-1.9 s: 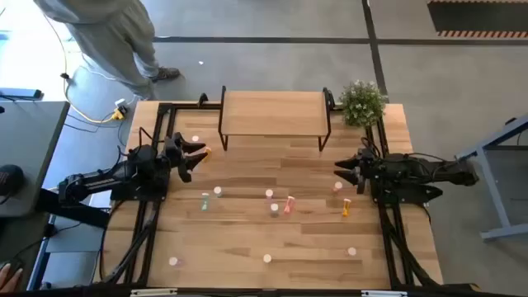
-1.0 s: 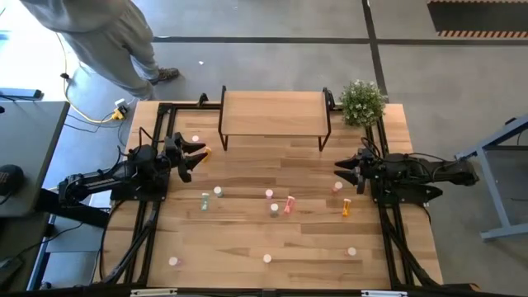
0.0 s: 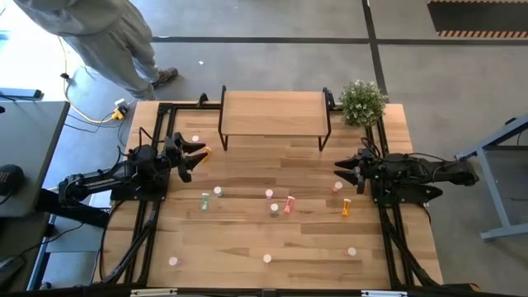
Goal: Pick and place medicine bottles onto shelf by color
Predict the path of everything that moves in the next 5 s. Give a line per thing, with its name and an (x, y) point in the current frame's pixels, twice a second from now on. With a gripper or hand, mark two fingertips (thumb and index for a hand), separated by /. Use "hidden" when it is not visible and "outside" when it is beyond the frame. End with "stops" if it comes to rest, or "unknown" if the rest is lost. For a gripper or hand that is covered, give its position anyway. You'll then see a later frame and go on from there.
robot's right gripper: (333, 171)/(334, 164) (333, 171)/(334, 164) (333, 171)/(334, 164) (333, 171)/(334, 164) (334, 166)/(334, 162) (341, 157)/(338, 155) (350, 147)/(347, 143) (347, 156)/(349, 154) (342, 176)/(349, 176) (340, 180)/(349, 180) (337, 184)/(347, 183)

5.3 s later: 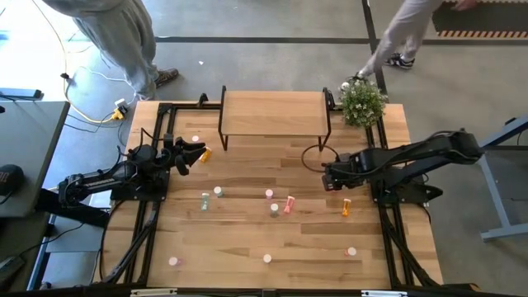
pink medicine bottle: (337, 187) hidden hidden hidden (300, 125) (308, 104) (315, 83) hidden hidden (312, 100) (312, 100)
robot's right gripper: (335, 185)/(345, 184) (333, 187)/(343, 185) (335, 187)/(340, 186) (317, 180)/(322, 179) (301, 146)/(306, 144) (312, 95)/(316, 91) (318, 92)/(322, 88) (312, 103)/(315, 98) stops

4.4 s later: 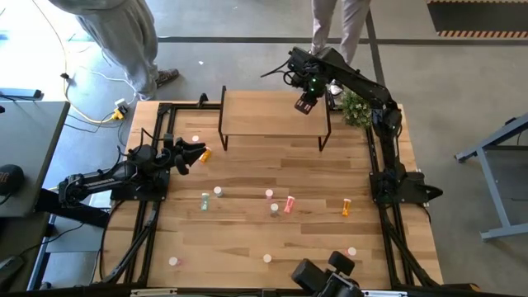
blue medicine bottle: (218, 191) (218, 191) (218, 191) (218, 191) (218, 191) (218, 191) (218, 191) (218, 191) (219, 190) (221, 182) (223, 178)
robot's left gripper: (206, 145)/(207, 149) (206, 145)/(207, 150) (206, 145)/(207, 150) (207, 146)/(207, 151) (204, 146)/(204, 152) (204, 154)/(204, 162) (213, 177)/(212, 186) (216, 182)/(216, 191) (217, 184)/(218, 193) (218, 185)/(219, 194) (213, 182)/(216, 190)
robot's right gripper: (310, 104)/(313, 100) (309, 104)/(314, 98) (308, 104)/(314, 96) (310, 94)/(317, 86) (309, 90)/(317, 83) (300, 99)/(308, 93) (302, 103)/(311, 96) (312, 96)/(321, 90) stops

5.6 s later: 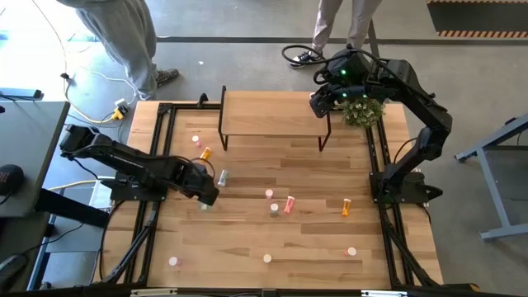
green medicine bottle: (205, 201) (205, 201) (204, 202) (204, 202) (206, 202) (215, 191) (227, 173) (237, 153) (238, 132) (244, 119) (248, 123)
robot's left gripper: (199, 194)/(207, 197) (200, 196)/(208, 199) (199, 198)/(208, 201) (201, 198)/(207, 201) (205, 199)/(209, 202) (216, 194)/(220, 197) (232, 175)/(235, 179) (240, 151)/(242, 156) (239, 127)/(242, 132) (247, 115)/(251, 120) (253, 121)/(256, 126)
robot's right gripper: (312, 97)/(321, 90) (312, 97)/(321, 90) (312, 97)/(321, 90) (312, 97)/(321, 90) (312, 97)/(321, 90) (312, 97)/(321, 90) (312, 97)/(321, 90) (310, 95)/(319, 88) (301, 83)/(310, 77) (289, 87)/(296, 79) (273, 106)/(276, 96)

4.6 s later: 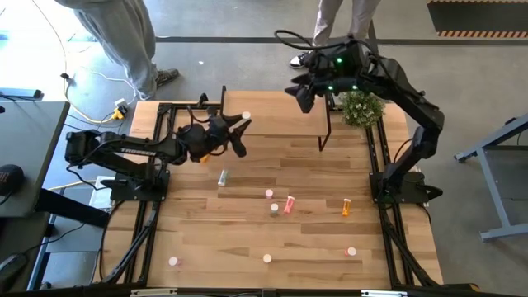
hand on the right: outside outside outside outside outside outside outside outside outside (118, 28)/(126, 35) (130, 22)/(136, 29)
robot's left gripper: (248, 115)/(252, 120) (253, 122)/(256, 127) (253, 124)/(256, 129) (254, 125)/(256, 130) (254, 125)/(256, 130) (254, 124)/(256, 130) (253, 124)/(256, 130) (252, 123)/(255, 128) (253, 124)/(257, 132) (250, 120)/(256, 130) (242, 116)/(249, 125)
robot's right gripper: (285, 91)/(291, 82) (271, 108)/(274, 98) (261, 122)/(263, 111) (252, 126)/(255, 116) (249, 129)/(253, 119) (247, 131)/(252, 122) (248, 129)/(251, 124) (248, 128)/(251, 123) (248, 128)/(251, 123) (251, 124)/(255, 119) (260, 103)/(264, 99)

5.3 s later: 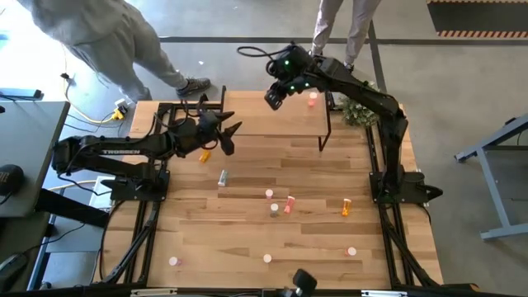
hand on the left: outside outside outside outside outside (118, 64)/(119, 68) (106, 68)/(104, 73) (103, 66)/(106, 72) (102, 64)/(110, 69) (90, 58)/(95, 62) (74, 50)/(76, 54)
robot's left gripper: (235, 113)/(242, 122) (233, 113)/(240, 121) (233, 113)/(240, 121) (232, 112)/(239, 121) (232, 112)/(239, 121) (232, 112)/(239, 121) (232, 112)/(239, 121) (232, 112)/(239, 121) (232, 113)/(239, 121) (229, 122)/(235, 131) (207, 133)/(213, 142)
robot's right gripper: (269, 92)/(273, 88) (272, 96)/(276, 93) (268, 94)/(272, 90) (258, 100)/(261, 96) (259, 101)/(262, 97) (260, 99)/(263, 95) (260, 100)/(264, 96) (259, 101)/(264, 95) (259, 97)/(265, 90) (264, 87)/(271, 80) (272, 98)/(279, 91)

